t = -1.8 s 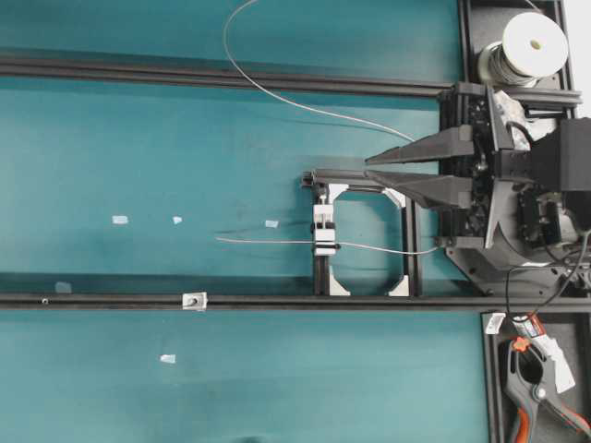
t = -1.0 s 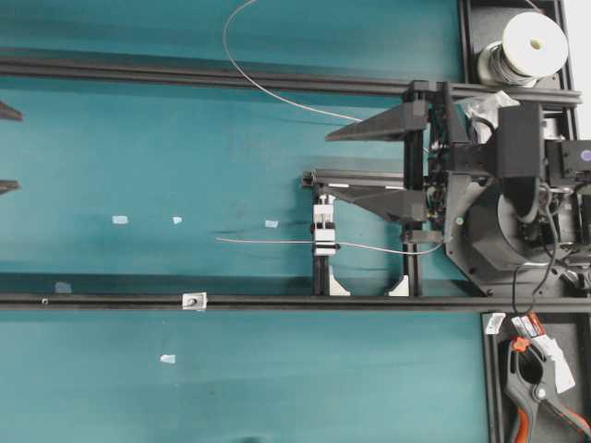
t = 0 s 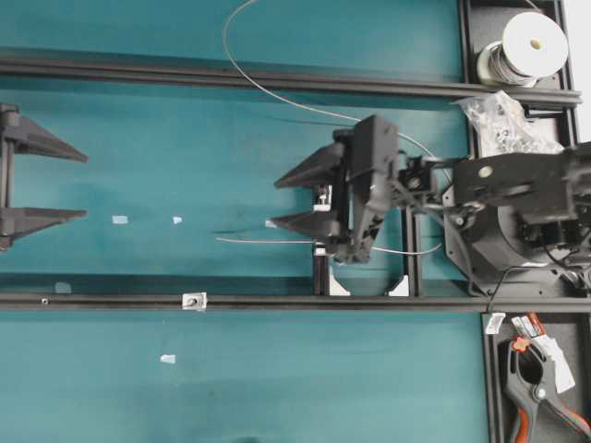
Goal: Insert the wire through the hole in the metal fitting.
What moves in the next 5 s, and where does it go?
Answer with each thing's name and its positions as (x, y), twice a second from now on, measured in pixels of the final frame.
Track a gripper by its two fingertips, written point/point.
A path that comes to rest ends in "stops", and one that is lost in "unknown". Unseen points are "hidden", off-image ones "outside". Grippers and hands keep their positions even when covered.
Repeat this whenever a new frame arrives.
robot's left gripper: (90, 157)/(88, 218) (102, 167)/(102, 224) (104, 170)/(104, 226) (104, 170)/(104, 227) (104, 170)/(105, 226) (104, 170)/(105, 226) (104, 170)/(104, 227) (104, 170)/(104, 227) (96, 169)/(95, 227) (91, 200)/(84, 259) (109, 229)/(98, 287)
robot's right gripper: (277, 223)/(283, 184) (264, 245)/(270, 208) (257, 256)/(263, 219) (254, 257)/(261, 222) (256, 254)/(262, 228) (260, 242)/(261, 239) (257, 241)/(257, 240) (263, 232)/(263, 231) (283, 243)/(283, 242) (296, 269)/(296, 268) (292, 290)/(292, 289)

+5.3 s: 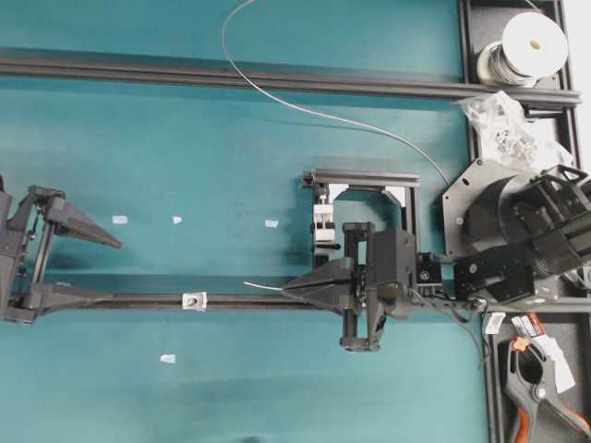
thin grey wire: (362, 126) (362, 126) (362, 127) (361, 129) (360, 131) (359, 133) (358, 133) (358, 134) (356, 137) (354, 140) (354, 142)
robot's left gripper: (123, 243)/(111, 299) (123, 248)/(111, 305) (124, 249)/(112, 306) (124, 249)/(112, 306) (124, 250)/(112, 307) (124, 250)/(112, 307) (124, 250)/(112, 306) (124, 251)/(112, 308) (137, 256)/(125, 312) (154, 261)/(142, 317) (167, 266)/(156, 322)
robot's right gripper: (290, 292)/(291, 291) (283, 298)/(283, 297) (279, 304)/(279, 303) (273, 314)/(273, 313) (265, 307)/(266, 306) (260, 307)/(260, 306) (255, 309)/(255, 308) (249, 305)/(249, 304) (236, 302)/(236, 301) (222, 301)/(222, 300) (216, 302)/(216, 300)

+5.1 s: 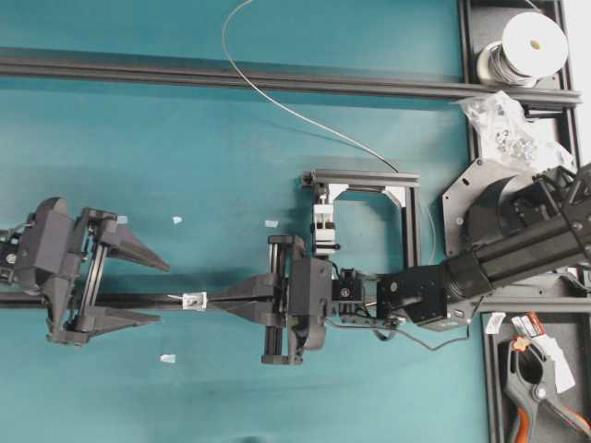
robot's left gripper: (170, 267)/(159, 323) (183, 267)/(173, 323) (186, 279)/(178, 323) (183, 282)/(175, 326) (184, 302)/(183, 307) (182, 305)/(182, 305) (181, 305)/(181, 305) (178, 316)/(177, 318) (195, 282)/(180, 346) (181, 259)/(169, 324) (182, 284)/(178, 307)

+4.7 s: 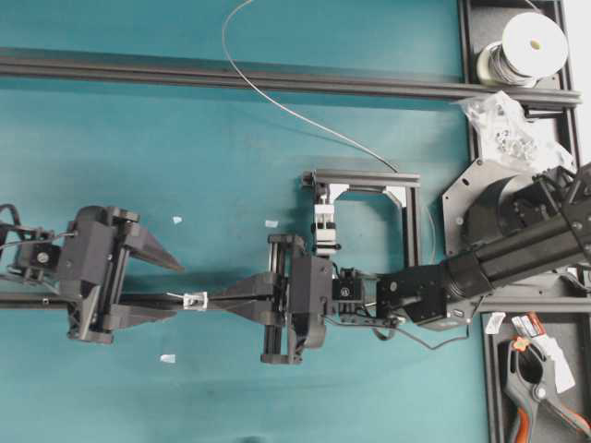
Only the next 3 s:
robot's left gripper: (186, 261)/(174, 325) (181, 293)/(180, 296) (180, 297)/(180, 297) (173, 295)/(173, 295) (118, 288)/(118, 288) (76, 284)/(76, 284) (73, 286)/(73, 286)
robot's right gripper: (215, 301)/(215, 299) (215, 301)/(215, 299) (215, 301)/(215, 299) (210, 335)/(217, 275) (219, 333)/(226, 273) stops

